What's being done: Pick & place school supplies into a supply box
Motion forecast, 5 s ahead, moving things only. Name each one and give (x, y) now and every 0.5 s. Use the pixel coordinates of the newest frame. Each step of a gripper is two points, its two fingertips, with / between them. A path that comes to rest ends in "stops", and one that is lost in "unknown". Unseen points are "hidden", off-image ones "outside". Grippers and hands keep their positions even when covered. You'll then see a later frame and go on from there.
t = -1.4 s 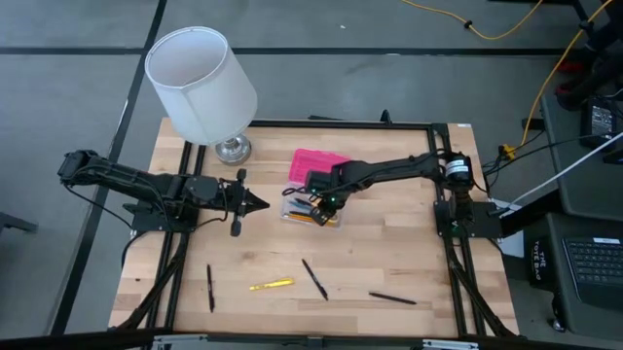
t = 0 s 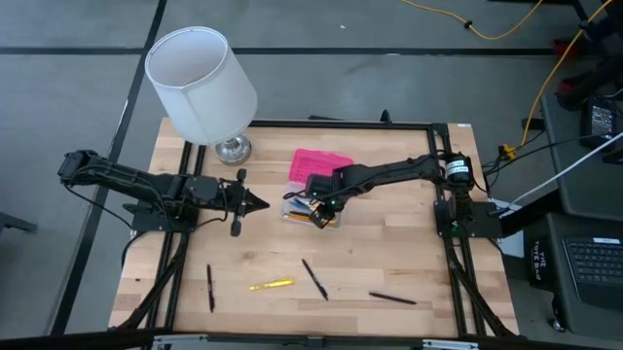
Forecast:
robot's left gripper: (269, 205)/(269, 206) (269, 205)/(269, 206) (269, 205)/(269, 206) (269, 206)/(269, 206) (269, 206)/(269, 206) (274, 221)/(274, 221) (275, 251)/(275, 251) (274, 280)/(274, 281) (270, 283)/(271, 287) (268, 279)/(271, 288) (267, 278)/(269, 288)
robot's right gripper: (323, 215)/(328, 211) (323, 215)/(327, 211) (322, 216)/(328, 209) (321, 206)/(327, 196) (320, 207)/(321, 205) (324, 212)/(325, 210) (322, 202)/(322, 200) (326, 229)/(326, 227) (332, 251)/(332, 249) (340, 260)/(340, 259) (341, 261)/(341, 259)

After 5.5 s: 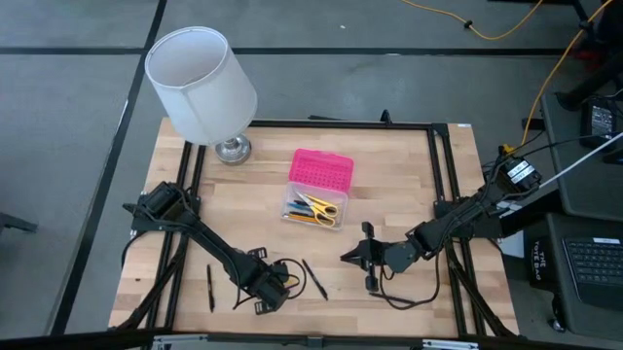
yellow utility knife: (274, 285) (274, 284) (274, 276) (276, 253) (282, 229) (288, 212) (294, 199) (299, 204) (302, 209) stops
robot's left gripper: (267, 283)/(267, 285) (265, 285)/(265, 286) (270, 278)/(270, 279) (278, 253)/(278, 254) (290, 227)/(290, 229) (293, 207)/(292, 208) (298, 197)/(297, 198) (304, 202)/(304, 203) (301, 204)/(300, 206) (301, 205)/(300, 210) (296, 202)/(294, 206)
robot's right gripper: (341, 260)/(341, 259) (341, 260)/(341, 259) (341, 260)/(341, 258) (341, 259)/(341, 257) (336, 247)/(336, 245) (335, 227)/(335, 225) (330, 207)/(330, 205) (330, 197)/(331, 195) stops

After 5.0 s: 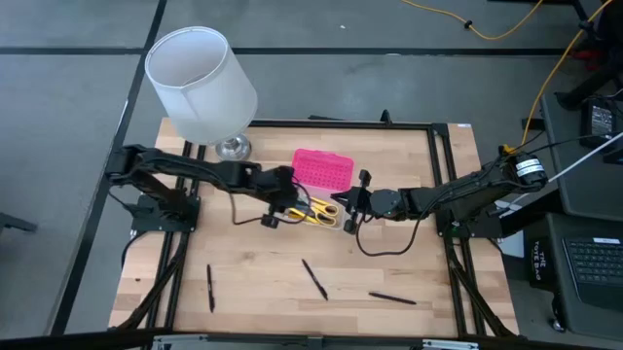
robot's left gripper: (296, 202)/(294, 206) (281, 198)/(281, 198) stops
robot's right gripper: (331, 197)/(331, 195) (329, 209)/(329, 207) (346, 238)/(346, 238) (373, 257)/(373, 257) (389, 282)/(389, 282) (396, 301)/(397, 300) (395, 296)/(397, 292) (396, 302)/(399, 293) (395, 303)/(397, 293) (395, 299)/(397, 289) (395, 288)/(396, 282)

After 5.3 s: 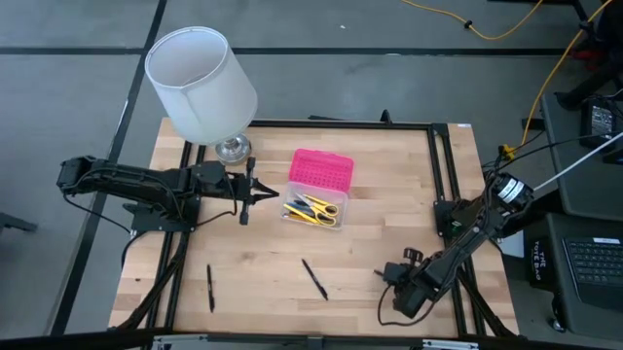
black pen: (395, 281) (398, 274) (395, 277) (389, 269) (378, 251) (358, 237) (343, 218) (333, 209) (326, 205) (319, 202) (317, 200)
robot's right gripper: (396, 280)/(398, 274) (395, 277)/(398, 272) (395, 277)/(395, 275) (389, 273)/(389, 271) (380, 250)/(380, 248) (352, 239)/(352, 237) (339, 221)/(339, 219) (323, 203)/(323, 201) (317, 195)/(317, 194) stops

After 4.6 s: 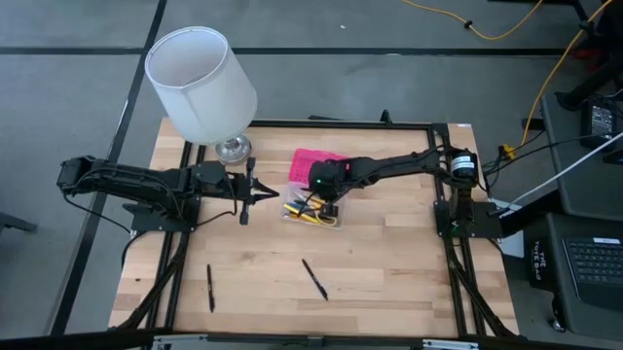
robot's left gripper: (279, 194)/(279, 195) (279, 194)/(279, 195) (279, 194)/(279, 195) (275, 196)/(275, 197) (267, 194)/(267, 194) stops
robot's right gripper: (321, 194)/(321, 192) (319, 193)/(319, 190) (319, 195)/(321, 188) (320, 216)/(321, 208) (317, 253)/(319, 245) (314, 277)/(316, 271) (310, 279)/(312, 276) (311, 279)/(313, 275) (312, 278)/(317, 270) stops

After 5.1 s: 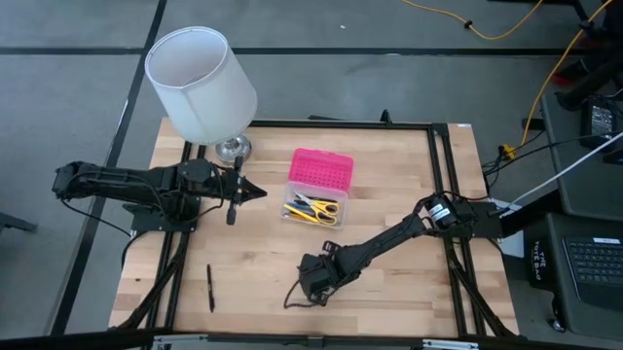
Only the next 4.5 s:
black pen: (318, 276) (320, 271) hidden hidden hidden (305, 233) (311, 221) (321, 200) (324, 191) (323, 193)
robot's right gripper: (317, 276)/(320, 268) (322, 270)/(323, 261) (323, 267)/(323, 259) (323, 263)/(323, 262) (315, 247)/(315, 245) (304, 235)/(304, 233) (308, 226)/(307, 225) (318, 195)/(318, 193) stops

